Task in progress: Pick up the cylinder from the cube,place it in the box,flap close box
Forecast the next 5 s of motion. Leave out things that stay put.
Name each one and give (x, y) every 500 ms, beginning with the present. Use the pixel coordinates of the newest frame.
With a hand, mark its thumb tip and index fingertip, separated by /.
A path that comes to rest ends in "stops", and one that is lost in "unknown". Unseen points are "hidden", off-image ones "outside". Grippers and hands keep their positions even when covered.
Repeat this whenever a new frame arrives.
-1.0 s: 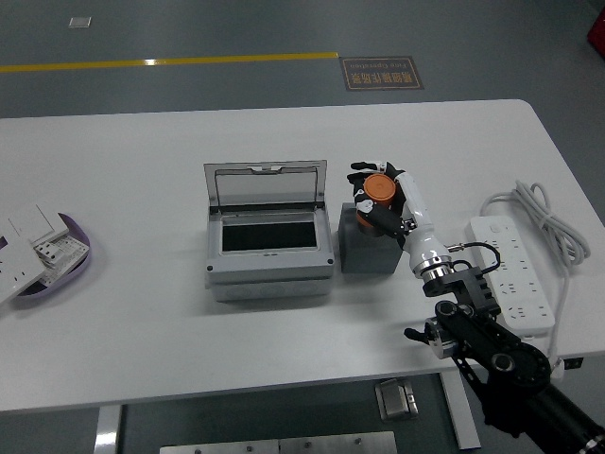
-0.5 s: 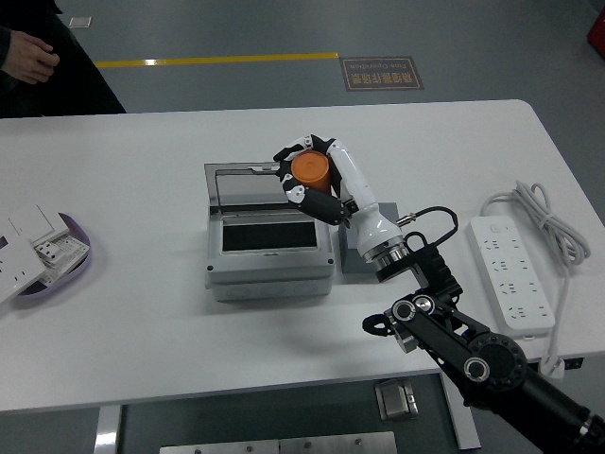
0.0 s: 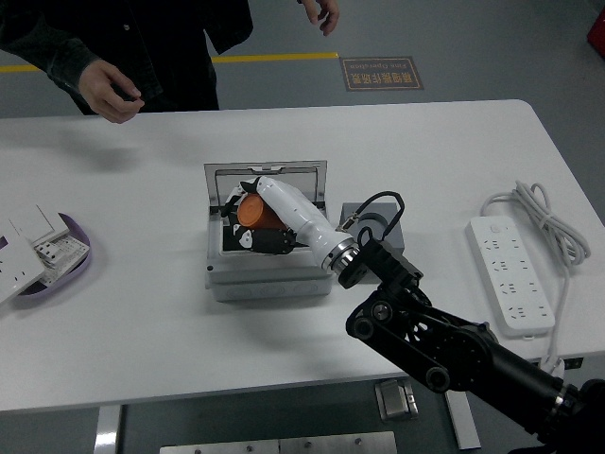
orange cylinder: (262, 214) (266, 227) (270, 234) (268, 238) (258, 239) (254, 235) stops
transparent hinged box lid: (267, 184) (267, 184) (267, 184) (267, 184) (267, 184) (267, 185) (267, 188) (267, 215) (269, 229) stops
white and black robot hand: (235, 230)/(223, 212) (243, 244)/(233, 227) (248, 250)/(234, 229) (244, 250)/(232, 223) (235, 211)/(236, 179) (247, 165)/(254, 126) (268, 181)/(268, 152) (281, 221)/(269, 188) (286, 221)/(284, 195) (372, 157)/(374, 133) (434, 152)/(439, 133)
human hand on the left: (139, 95)/(142, 104) (218, 159)/(199, 206) (225, 162)/(207, 210) (224, 163)/(208, 209) (224, 162)/(208, 209) (224, 161)/(208, 210) (223, 160)/(208, 210) (224, 172)/(208, 221) (179, 123)/(177, 159) (28, 121)/(13, 135) outside
human hand on the right: (314, 22)/(325, 34) (298, 161)/(340, 197) (302, 163)/(329, 206) (303, 162)/(328, 206) (304, 163)/(328, 206) (305, 163)/(329, 206) (306, 164)/(330, 205) (308, 173)/(338, 201) (302, 152)/(318, 173) outside outside

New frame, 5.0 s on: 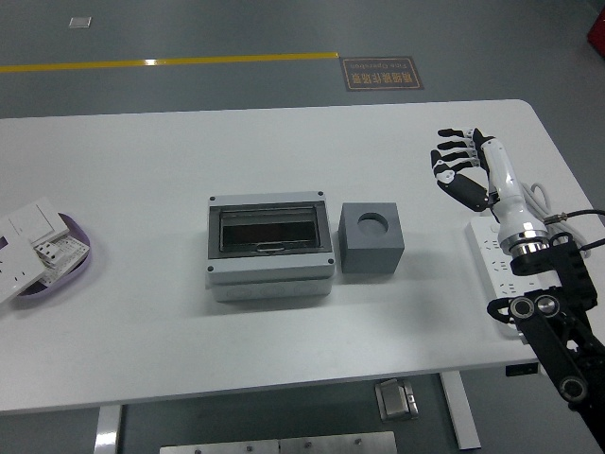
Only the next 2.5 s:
white and black robot hand: (434, 152)/(439, 133) (447, 163)/(447, 131) (468, 168)/(465, 120) (486, 158)/(485, 110) (488, 156)/(488, 109) (494, 154)/(495, 108)

